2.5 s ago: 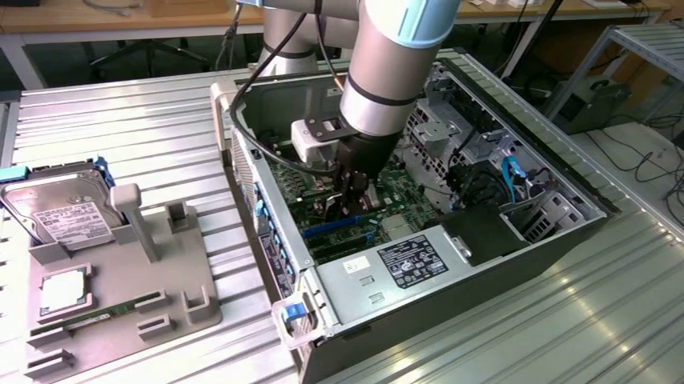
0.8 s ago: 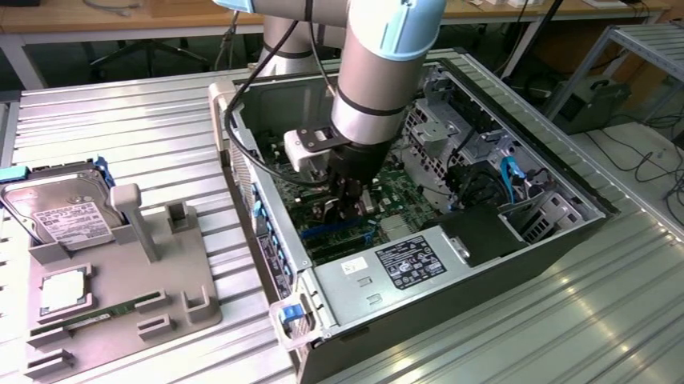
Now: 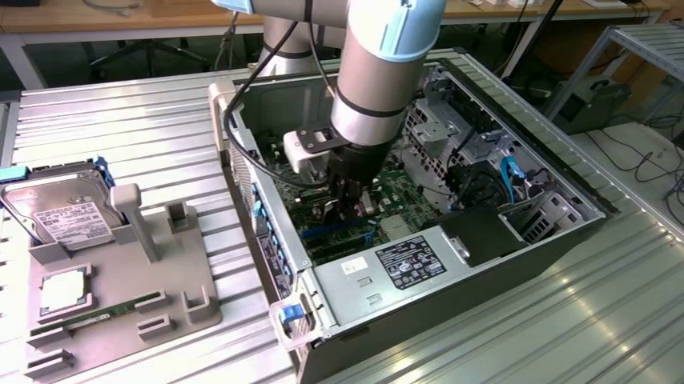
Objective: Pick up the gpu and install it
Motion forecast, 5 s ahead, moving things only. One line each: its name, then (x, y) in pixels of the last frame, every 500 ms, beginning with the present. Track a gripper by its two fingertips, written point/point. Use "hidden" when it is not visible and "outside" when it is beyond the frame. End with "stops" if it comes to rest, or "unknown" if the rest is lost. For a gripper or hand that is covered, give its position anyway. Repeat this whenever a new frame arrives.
gripper: (335, 211)/(340, 221) (335, 212)/(339, 221) (334, 213)/(339, 222) (334, 214)/(339, 224) (334, 214)/(339, 224) (333, 217)/(338, 227) (333, 218)/(337, 228) (333, 217)/(338, 227) (335, 205)/(343, 222) (337, 196)/(347, 214) (341, 186)/(351, 203)

